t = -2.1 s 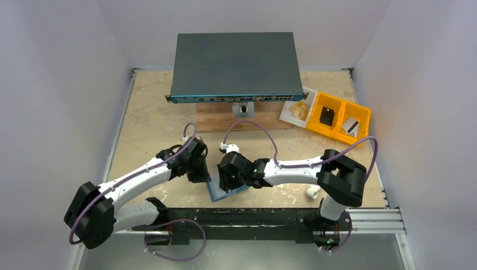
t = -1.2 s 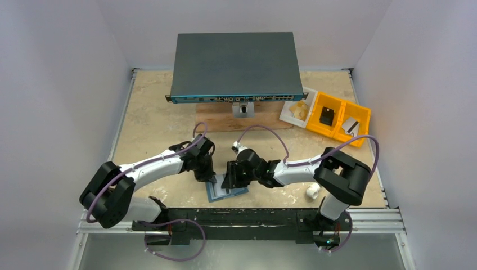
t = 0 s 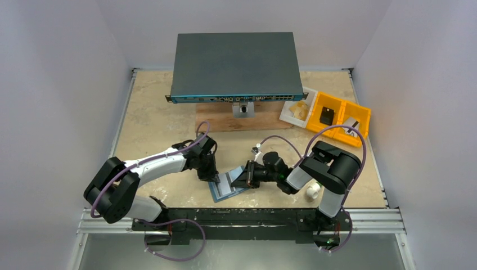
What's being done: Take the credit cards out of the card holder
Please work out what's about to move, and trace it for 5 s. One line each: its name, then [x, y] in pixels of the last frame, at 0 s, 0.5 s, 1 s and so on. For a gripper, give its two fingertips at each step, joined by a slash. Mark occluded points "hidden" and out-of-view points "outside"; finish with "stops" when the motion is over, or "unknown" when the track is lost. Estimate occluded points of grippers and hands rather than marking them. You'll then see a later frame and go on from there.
silver card with black stripe: [227, 181] [228, 180] [229, 180] [229, 180] [229, 180] [231, 180] [232, 180] [232, 180] [239, 175] [248, 168] [266, 153]
robot's left gripper: [218, 180]/[219, 180] [218, 180]/[219, 180] [218, 180]/[218, 180] [218, 180]/[218, 180] [218, 180]/[218, 180] [217, 180]/[218, 180] [218, 180]/[218, 180] [217, 180]/[218, 180] [217, 180]/[218, 180] [212, 176]/[216, 175] [210, 169]/[227, 167]
robot's right gripper: [231, 184]/[232, 184] [235, 183]/[235, 183] [235, 182]/[238, 184] [234, 182]/[235, 182] [233, 182]/[234, 182] [239, 180]/[239, 181] [237, 180]/[240, 182] [235, 182]/[236, 182] [243, 175]/[243, 175] [249, 168]/[250, 168] [263, 154]/[264, 154]

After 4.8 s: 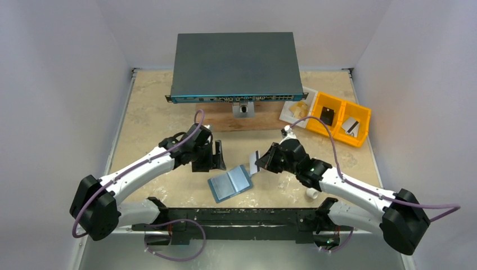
silver card with black stripe: [254, 163] [290, 132] [329, 122] [348, 126] [350, 126] hidden hidden [350, 126] stops
robot's left gripper: [209, 170]/[225, 168] [211, 168]/[228, 168] [210, 168]/[228, 168] [210, 167]/[227, 168] [209, 165]/[226, 168] [208, 165]/[226, 167] [207, 165]/[225, 167] [201, 171]/[220, 169] [189, 177]/[208, 171] [183, 181]/[201, 172] [184, 183]/[202, 175]
robot's right gripper: [256, 162]/[257, 162] [291, 133]/[291, 133] [333, 119]/[333, 119] [356, 121]/[356, 121] [354, 117]/[360, 120] [344, 101]/[362, 113] [316, 116]/[338, 127] [274, 152]/[294, 157] [236, 175]/[248, 171] [223, 184]/[232, 180] [219, 185]/[228, 181]

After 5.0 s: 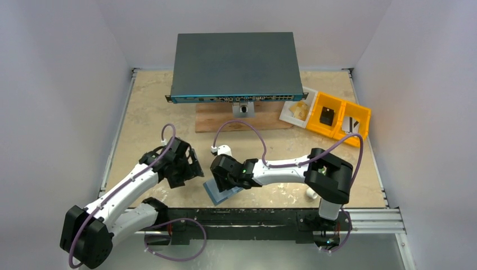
robot's left gripper: [185, 183]/[203, 175] [190, 183]/[206, 175] [205, 183]/[208, 183] [208, 184]/[211, 183] [210, 184]/[215, 182] [216, 182]/[217, 181] [218, 176]/[219, 176] [220, 177]/[221, 177] [225, 177]/[231, 176] [227, 177]/[238, 175] [228, 175]/[240, 172]
robot's right gripper: [219, 185]/[227, 181] [221, 184]/[222, 184] [222, 184]/[222, 183] [221, 184]/[222, 184] [221, 184]/[222, 184] [223, 183]/[224, 183] [229, 180]/[235, 180] [237, 180]/[240, 180] [235, 180]/[237, 179] [239, 179]/[241, 179] [241, 175]/[245, 175]

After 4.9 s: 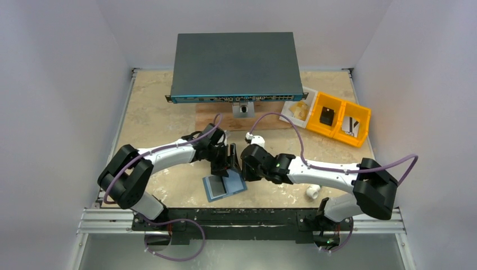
black card: [216, 186] [217, 185] [217, 185] [218, 185] [220, 185] [222, 183] [224, 183] stops
robot's left gripper: [229, 175]/[241, 172] [209, 175]/[219, 173] [205, 182]/[207, 182] [208, 183]/[209, 183] [211, 183]/[212, 182] [215, 181]/[216, 181] stops
robot's right gripper: [242, 175]/[245, 175] [226, 180]/[232, 179] [219, 186]/[225, 184] [219, 183]/[224, 182] [219, 184]/[225, 183] [224, 181]/[229, 181] [230, 180]/[233, 181] stops

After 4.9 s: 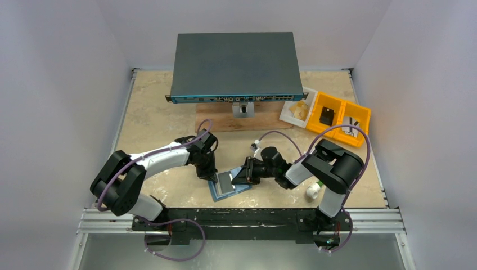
black card: [227, 182] [227, 182] [231, 181] [231, 180] [230, 181] [237, 178] [242, 176] [248, 171] [270, 153] [314, 128] [326, 116]
robot's left gripper: [216, 180]/[216, 180] [216, 180]/[216, 180] [215, 180]/[216, 180] [215, 180]/[216, 180] [215, 180]/[216, 180] [215, 180]/[216, 180] [213, 179]/[214, 178] [207, 173]/[220, 171] [208, 170]/[226, 169] stops
robot's right gripper: [232, 181]/[233, 182] [232, 181]/[232, 181] [237, 179]/[238, 179] [232, 179]/[235, 180] [233, 180]/[233, 180] [241, 175]/[242, 176] [247, 174]/[247, 174] [250, 170]/[251, 170] [273, 151]/[274, 151] [322, 125]/[322, 126] [334, 112]/[335, 112]

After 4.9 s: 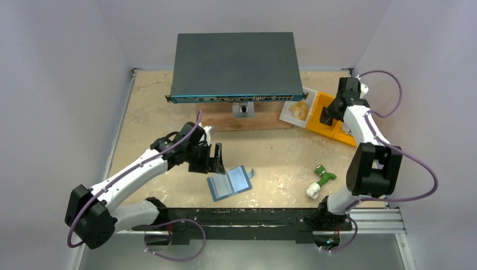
robot's left gripper: [208, 171]/[225, 172] [207, 172]/[224, 173] [206, 172]/[223, 172] [204, 171]/[221, 172] [197, 174]/[215, 172] [192, 176]/[210, 171] [186, 176]/[204, 169] [186, 178]/[204, 171] [191, 179]/[207, 173] [201, 179]/[206, 177] [210, 181]/[211, 181]
robot's right gripper: [332, 114]/[333, 115] [337, 111]/[337, 111] [326, 103]/[339, 110] [315, 104]/[335, 116] [270, 144]/[290, 149] [234, 172]/[251, 169] [218, 186]/[229, 181] [218, 186]/[228, 181] [219, 185]/[224, 183] [222, 183]/[223, 183] [227, 182]/[228, 182]

